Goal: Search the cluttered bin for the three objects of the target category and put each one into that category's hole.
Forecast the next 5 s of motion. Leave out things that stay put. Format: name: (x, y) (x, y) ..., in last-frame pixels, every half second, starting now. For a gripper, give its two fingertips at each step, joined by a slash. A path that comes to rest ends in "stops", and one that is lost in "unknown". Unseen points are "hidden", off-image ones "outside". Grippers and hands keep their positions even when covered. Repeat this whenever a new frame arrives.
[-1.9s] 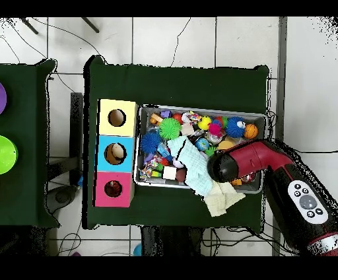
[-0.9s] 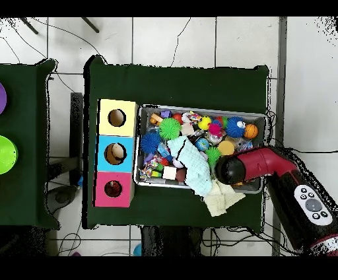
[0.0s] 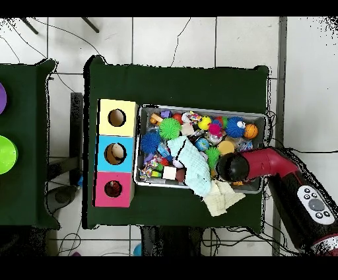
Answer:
yellow plush toy keychain: (217, 173) (216, 173) (217, 172) (223, 171) (221, 168) (205, 167) (188, 180) (169, 186) (148, 196) (132, 212) (123, 216)
gripper: (220, 171)/(220, 168) (219, 169)/(219, 169) (221, 169)/(221, 169) (229, 169)/(229, 169) (227, 167)/(227, 167) (210, 167)/(210, 167) (195, 181)/(195, 181) (175, 183)/(175, 183) (153, 196)/(153, 196) (139, 213)/(139, 213) (127, 217)/(127, 217)

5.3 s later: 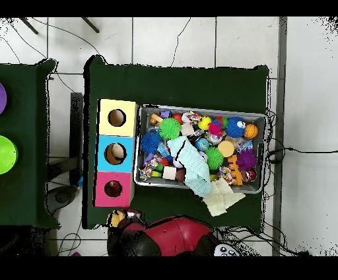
yellow plush toy keychain: (117, 218) (114, 215) (106, 214) (106, 213) (109, 211) (109, 203) (110, 203) (108, 208) (107, 212) (108, 212) (107, 209)
gripper: (125, 218)/(125, 218) (122, 215)/(122, 215) (112, 215)/(112, 215) (111, 213)/(111, 213) (115, 213)/(115, 213) (115, 204)/(115, 204) (116, 202)/(116, 202) (113, 208)/(113, 208) (112, 213)/(112, 213) (113, 213)/(113, 213) (113, 209)/(113, 209)

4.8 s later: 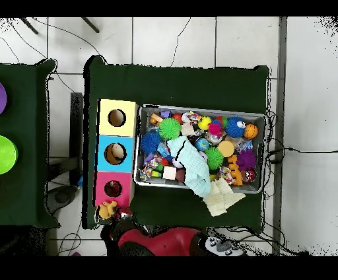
yellow plush toy keychain: (108, 210) (106, 208) (104, 204) (103, 203) (103, 203) (104, 203) (104, 202) (104, 201) (104, 200) (104, 199) (107, 193)
gripper: (113, 210)/(113, 210) (111, 208)/(111, 208) (110, 204)/(110, 204) (109, 203)/(109, 203) (109, 203)/(109, 203) (110, 202)/(110, 202) (110, 202)/(110, 202) (111, 201)/(111, 201) (111, 200)/(111, 200) (113, 198)/(113, 198) (119, 188)/(119, 188)

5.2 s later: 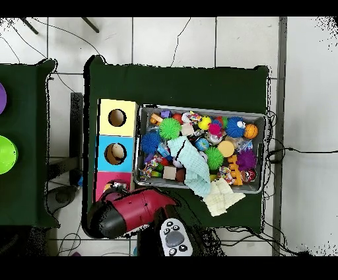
yellow plush toy keychain: (109, 190) (109, 189) (110, 190) hidden hidden hidden hidden (137, 181) (146, 182) stops
gripper: (120, 186)/(120, 186) (120, 186)/(120, 186) (120, 186)/(120, 186) (119, 189)/(121, 179) (120, 189)/(121, 179) (120, 189)/(121, 179) (127, 192)/(129, 181) (138, 198)/(141, 187) (135, 202)/(138, 191) (144, 199)/(147, 189) (153, 199)/(157, 189)

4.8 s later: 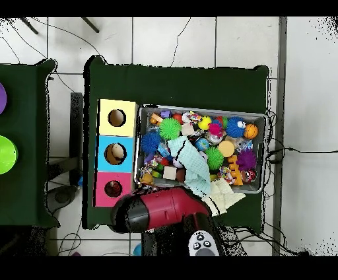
yellow plush toy keychain: (147, 180) (146, 182) (146, 182) (146, 182) (146, 182) (146, 182) (144, 179) (143, 176) (142, 175) (141, 172) (141, 170)
gripper: (148, 200)/(151, 190) (162, 199)/(166, 188) (157, 201)/(160, 191) (149, 200)/(153, 190) (146, 202)/(149, 192) (144, 205)/(147, 195) (143, 199)/(146, 190) (140, 197)/(144, 187) (136, 194)/(139, 184) (134, 190)/(137, 180) (134, 186)/(137, 176)

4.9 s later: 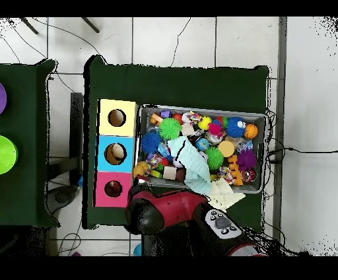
yellow plush toy keychain: (141, 170) (141, 167) (141, 167) (142, 164) (146, 155) stops
gripper: (134, 186)/(137, 177) (135, 178)/(138, 169) (134, 176)/(137, 167) (136, 170)/(138, 160) (140, 163)/(142, 154) (147, 170)/(148, 160) (152, 170)/(152, 161) (158, 161)/(159, 152) (151, 160)/(152, 151) (144, 165)/(145, 155) (142, 166)/(143, 157)

